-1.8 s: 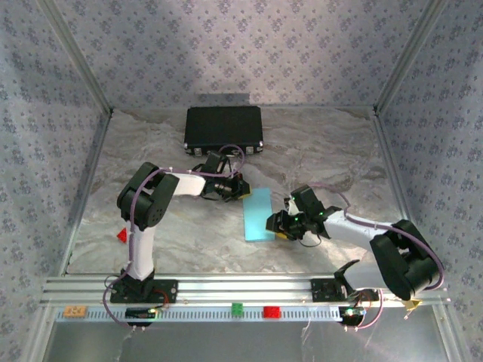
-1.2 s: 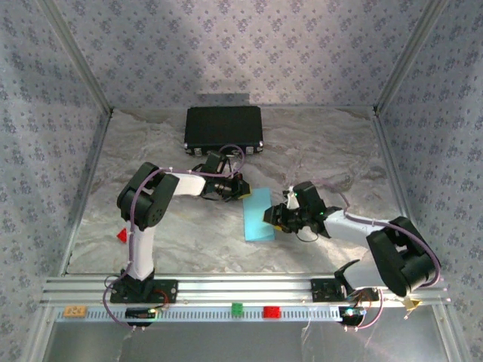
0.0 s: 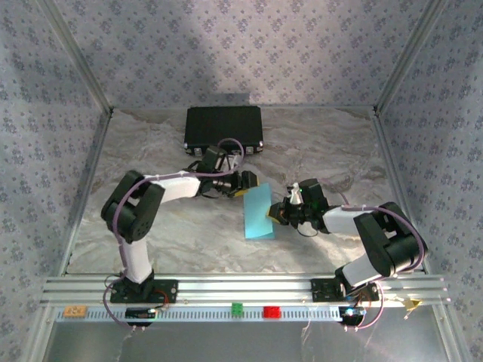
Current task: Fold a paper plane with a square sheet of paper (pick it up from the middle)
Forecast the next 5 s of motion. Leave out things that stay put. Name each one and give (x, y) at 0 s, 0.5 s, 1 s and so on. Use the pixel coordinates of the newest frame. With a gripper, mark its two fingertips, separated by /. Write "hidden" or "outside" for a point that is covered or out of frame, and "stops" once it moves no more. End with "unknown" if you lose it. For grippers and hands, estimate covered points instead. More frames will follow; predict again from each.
robot's left gripper: (248, 191)/(258, 185) (240, 194)/(253, 194) (251, 215)/(263, 226) (260, 224)/(270, 242) (259, 217)/(269, 234) (260, 221)/(266, 232) (262, 223)/(265, 229) (265, 226)/(265, 227) (264, 223)/(265, 224) (259, 226)/(261, 228) (257, 223)/(260, 225)
robot's right gripper: (267, 214)/(267, 214) (266, 210)/(267, 211) (265, 210)/(267, 212) (265, 209)/(267, 210) (266, 209)/(267, 210) (266, 209)/(267, 210) (266, 208)/(267, 210) (268, 205)/(271, 209) (281, 206)/(285, 210) (274, 221)/(275, 222) (264, 219)/(265, 220)

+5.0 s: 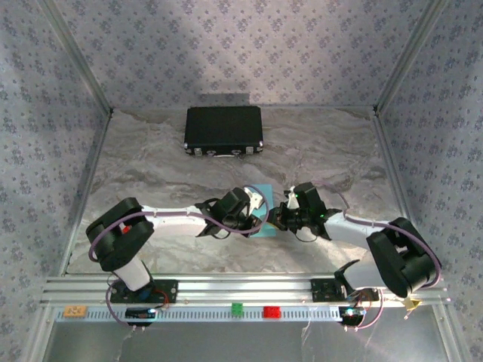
robot's left gripper: (257, 223)/(260, 225) (257, 220)/(261, 223) (258, 219)/(261, 221) (259, 218)/(259, 218) (258, 219)/(258, 219) (257, 215)/(257, 215) (257, 217)/(257, 217) (259, 217)/(259, 217) (258, 218)/(258, 218) (255, 217)/(255, 217) (253, 217)/(253, 217)
robot's right gripper: (264, 219)/(265, 220) (264, 219)/(265, 220) (263, 219)/(264, 219) (266, 221)/(267, 222) (272, 226)/(272, 226) (274, 225)/(274, 225) stops

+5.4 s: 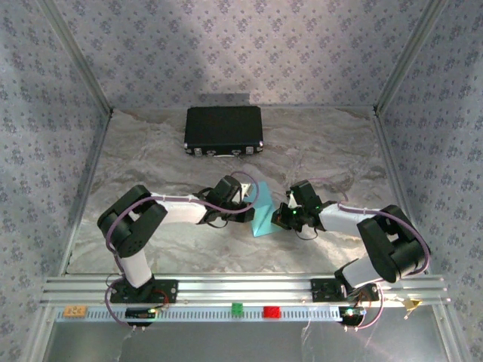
robot's right gripper: (272, 221)/(272, 222) (272, 221)/(272, 222) (272, 221)/(272, 222) (272, 221)/(272, 222) (272, 221)/(272, 222) (272, 221)/(272, 222) (272, 221)/(273, 221) (263, 212)/(263, 212) (258, 212)/(258, 212) (262, 216)/(263, 216) (265, 207)/(266, 207)

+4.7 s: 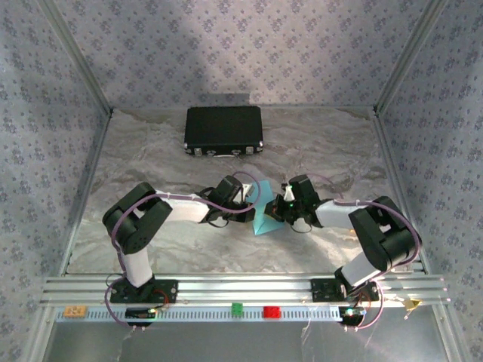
robot's left gripper: (254, 216)/(254, 216) (254, 215)/(254, 215) (255, 215)/(255, 215) (255, 215)/(255, 215) (255, 215)/(255, 215) (255, 215)/(255, 215) (250, 206)/(254, 206) (266, 222)/(266, 222) (267, 225)/(267, 225) (263, 228)/(263, 228) (256, 234)/(256, 234)
robot's right gripper: (264, 212)/(264, 212) (267, 210)/(267, 210) (271, 203)/(271, 203) (275, 204)/(275, 204) (265, 208)/(265, 208) (266, 214)/(266, 214) stops

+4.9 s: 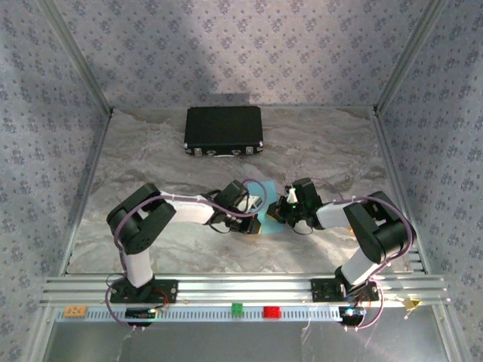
robot's left gripper: (259, 232)/(259, 232) (256, 230)/(257, 230) (263, 224)/(263, 224) (262, 227)/(262, 227) (262, 227)/(262, 227) (262, 227)/(262, 227) (262, 228)/(262, 228) (263, 226)/(263, 226) (268, 223)/(268, 223) (263, 227)/(263, 227) (258, 229)/(259, 229)
robot's right gripper: (266, 213)/(267, 213) (266, 213)/(267, 213) (267, 213)/(267, 213) (264, 210)/(264, 210) (268, 212)/(269, 212) (279, 202)/(279, 202) (268, 209)/(269, 209) stops

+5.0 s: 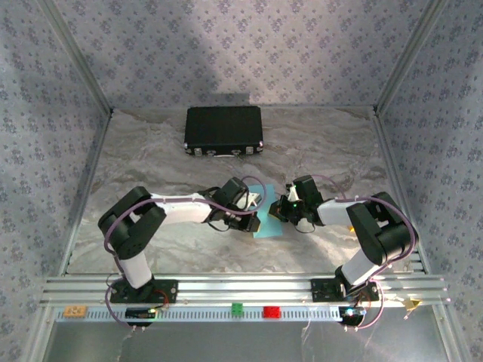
robot's left gripper: (258, 229)/(258, 229) (261, 233)/(261, 233) (255, 239)/(255, 239) (258, 221)/(259, 222) stops
robot's right gripper: (269, 212)/(269, 213) (269, 212)/(269, 213) (269, 212)/(269, 213) (271, 204)/(274, 205) (278, 217)/(283, 221) (274, 223)/(281, 228) (269, 222)/(278, 227) (265, 213)/(273, 219) (268, 208)/(275, 214) (270, 208)/(274, 212) (272, 206)/(273, 208)

